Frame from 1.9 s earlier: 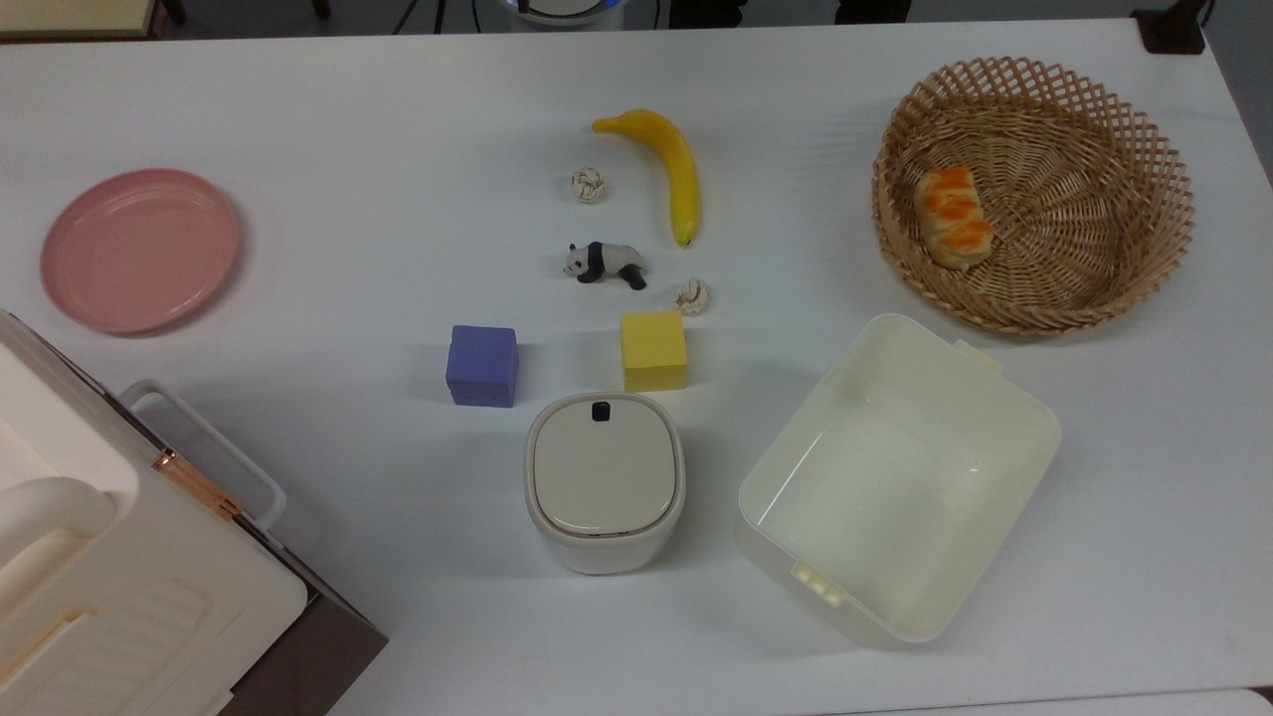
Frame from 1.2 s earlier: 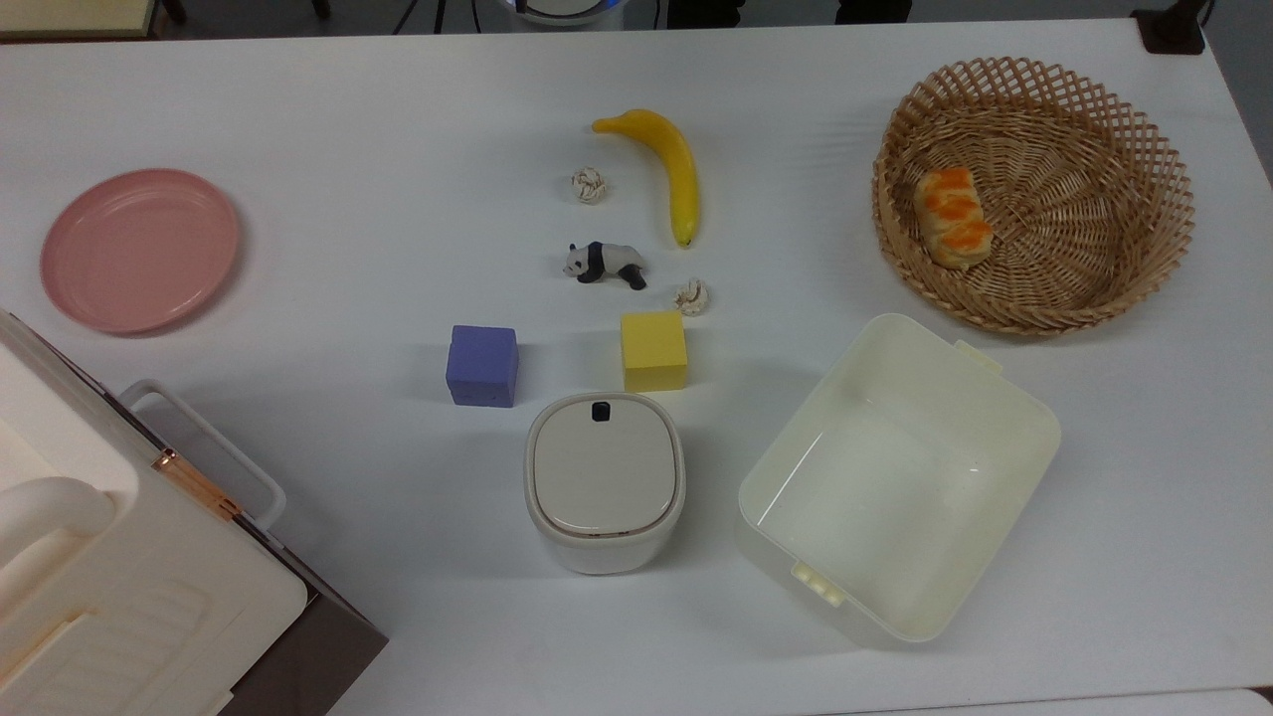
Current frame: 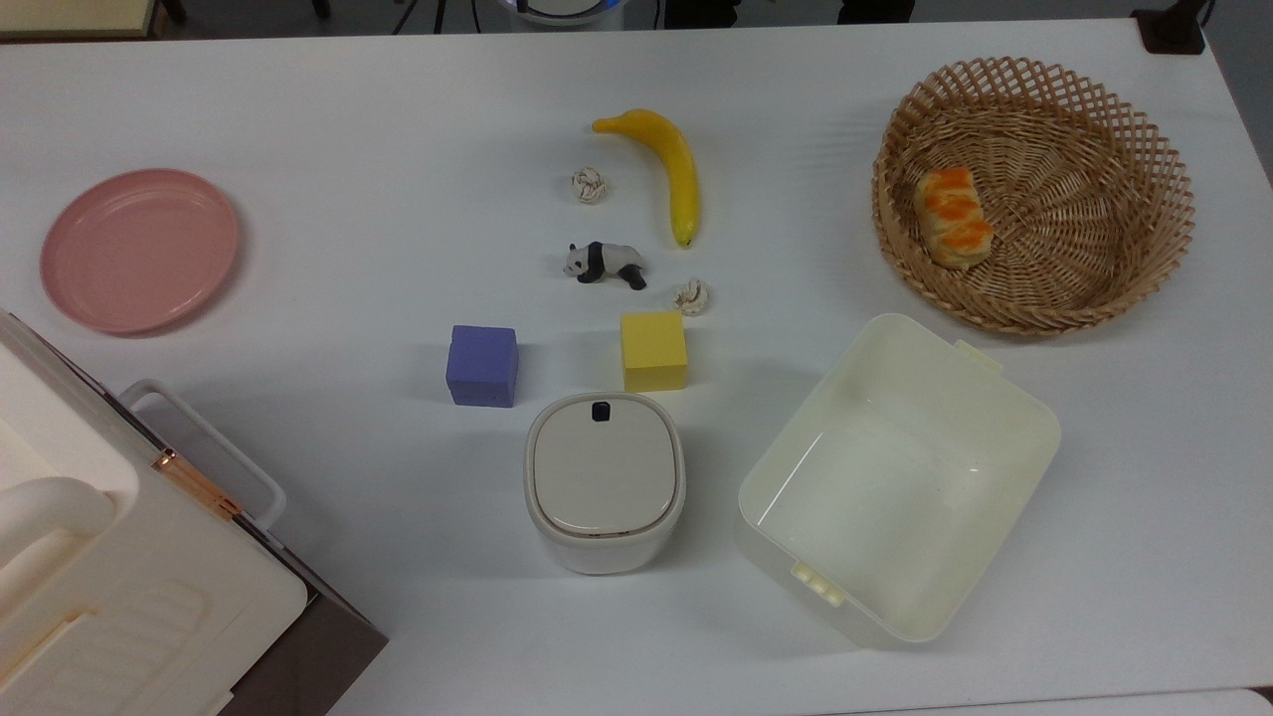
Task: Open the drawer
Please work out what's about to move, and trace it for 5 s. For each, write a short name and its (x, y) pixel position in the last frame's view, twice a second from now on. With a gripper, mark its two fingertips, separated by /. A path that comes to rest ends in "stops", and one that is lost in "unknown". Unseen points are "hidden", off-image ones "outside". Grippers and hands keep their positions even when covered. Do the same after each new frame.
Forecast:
gripper: outside/(517, 2) (392, 7)/outside (361, 42)/(473, 20) (318, 154)/(432, 133) (269, 249)/(381, 226) (238, 342)/(346, 317) (213, 418)/(310, 390) (212, 438)/(298, 407) (222, 453)/(296, 422) (206, 456)/(262, 433) (200, 451)/(225, 441)

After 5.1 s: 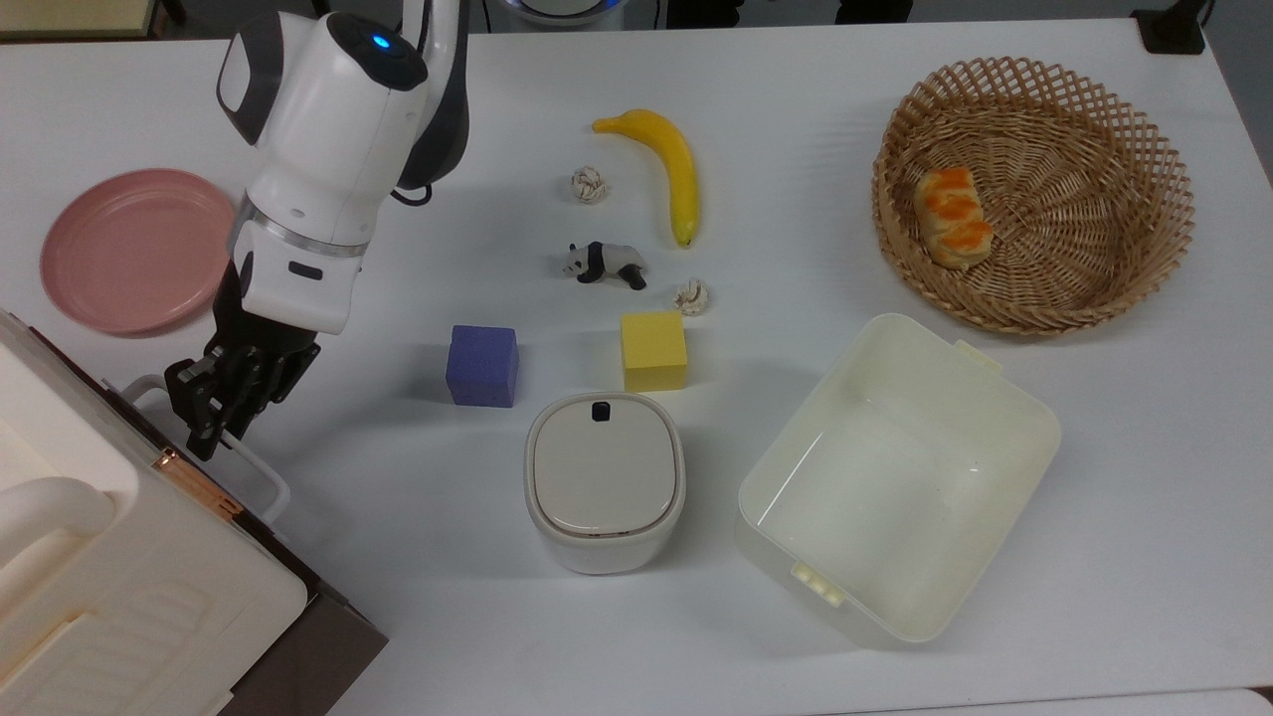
wooden drawer with white handle: (127, 515) (127, 515) (125, 517) (130, 513) (171, 482) (217, 449) stops
gripper: (200, 452)/(224, 442) (195, 453)/(224, 441) (195, 451)/(223, 440) (209, 444)/(224, 438) (255, 409)/(269, 404) (304, 368)/(318, 364) (325, 373)/(364, 360) (393, 303)/(481, 280) (477, 164)/(582, 146) (472, 16)/(586, 15) (452, 15)/(564, 17)

